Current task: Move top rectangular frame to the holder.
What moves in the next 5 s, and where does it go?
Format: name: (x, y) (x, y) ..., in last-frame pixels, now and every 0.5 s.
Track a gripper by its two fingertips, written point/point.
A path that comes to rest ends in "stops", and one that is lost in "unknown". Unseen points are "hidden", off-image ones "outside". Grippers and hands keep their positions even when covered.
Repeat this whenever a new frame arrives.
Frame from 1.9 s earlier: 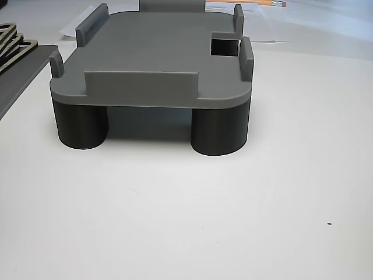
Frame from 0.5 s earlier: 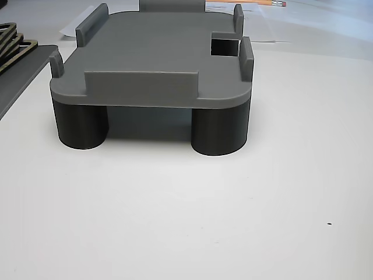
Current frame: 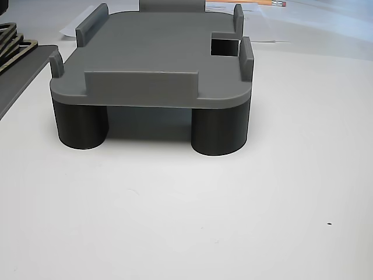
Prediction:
black and tan rectangular frame: (0, 35) (0, 35) (0, 35) (0, 35) (0, 35) (0, 34) (0, 28) (0, 22) (0, 19) hidden hidden
black robot gripper: (2, 14)/(0, 12) (10, 17)/(0, 15) (19, 21)/(0, 19) (17, 26)/(0, 25) (15, 32)/(0, 30) (13, 35)/(0, 34) (12, 29)/(1, 28) (11, 23)/(1, 22) (10, 19)/(2, 19) outside outside

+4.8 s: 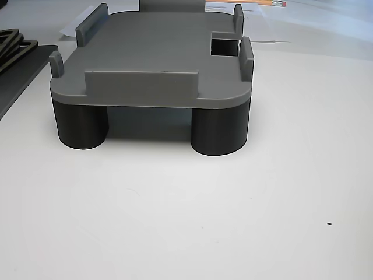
black and tan rectangular frame: hidden hidden hidden (178, 3) (172, 9) (167, 15) (162, 20) (159, 25) (156, 29) (157, 36) (158, 42)
black robot gripper: outside outside outside (103, 24)/(91, 29) (97, 30)/(85, 35) (90, 36)/(78, 41) (85, 41)/(73, 45) (83, 44)/(70, 48) (80, 47)/(66, 51) outside outside

